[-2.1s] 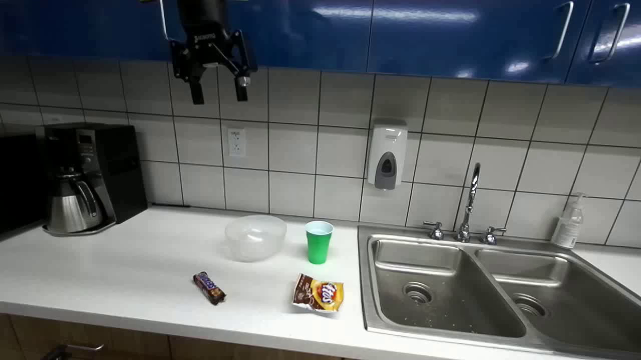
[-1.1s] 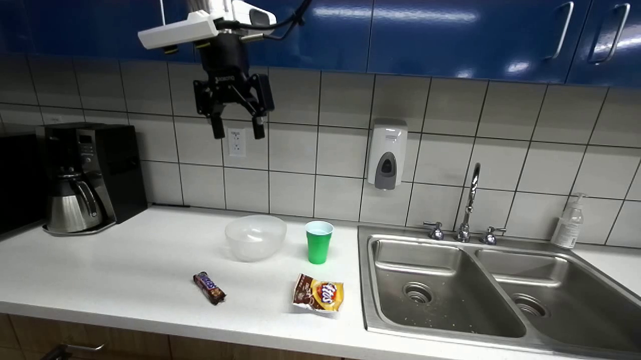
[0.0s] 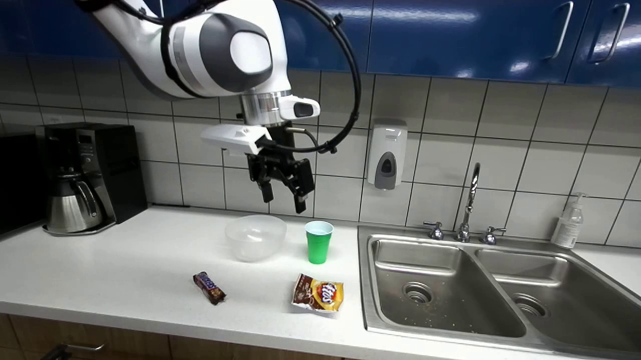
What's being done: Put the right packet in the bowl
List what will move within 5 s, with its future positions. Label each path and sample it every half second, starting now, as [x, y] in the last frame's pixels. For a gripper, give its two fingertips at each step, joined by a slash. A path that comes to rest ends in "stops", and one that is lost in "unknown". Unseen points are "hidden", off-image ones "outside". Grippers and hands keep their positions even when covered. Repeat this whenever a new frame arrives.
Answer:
brown and yellow Fritos packet: [319, 294] [319, 294] [319, 294] [319, 294] [319, 294] [319, 294] [319, 294] [320, 295] [323, 298] [325, 299] [330, 278]
gripper: [301, 211]/[270, 203] [308, 243]/[281, 231] [321, 265]/[296, 254] [326, 276]/[302, 266] [324, 290]/[303, 279] [328, 297]/[308, 286] [329, 297]/[310, 285] [327, 296]/[314, 288] [321, 294]/[320, 294] [323, 294]/[323, 294] [329, 276]/[328, 276]

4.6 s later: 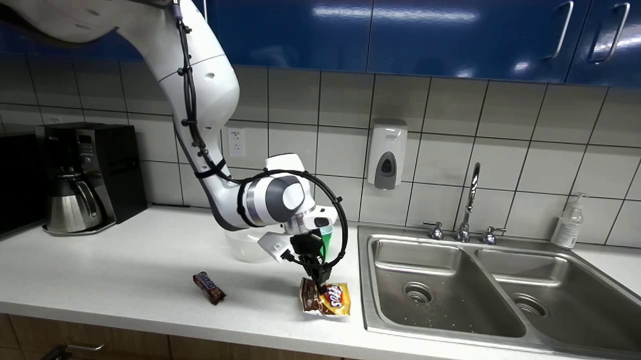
brown and yellow Fritos packet: [325, 299] [331, 273] [320, 246] [306, 220] [273, 218] [262, 224] [254, 230] [252, 234] [249, 238] stops
gripper: [323, 293]/[323, 293] [330, 269]/[330, 269] [330, 237]/[329, 237] [306, 216]/[306, 216] [273, 215]/[273, 215] [256, 220]/[256, 220] [254, 227]/[254, 227] [256, 233]/[250, 231] [260, 224]/[245, 219] [251, 212]/[230, 206] [233, 202]/[208, 196]

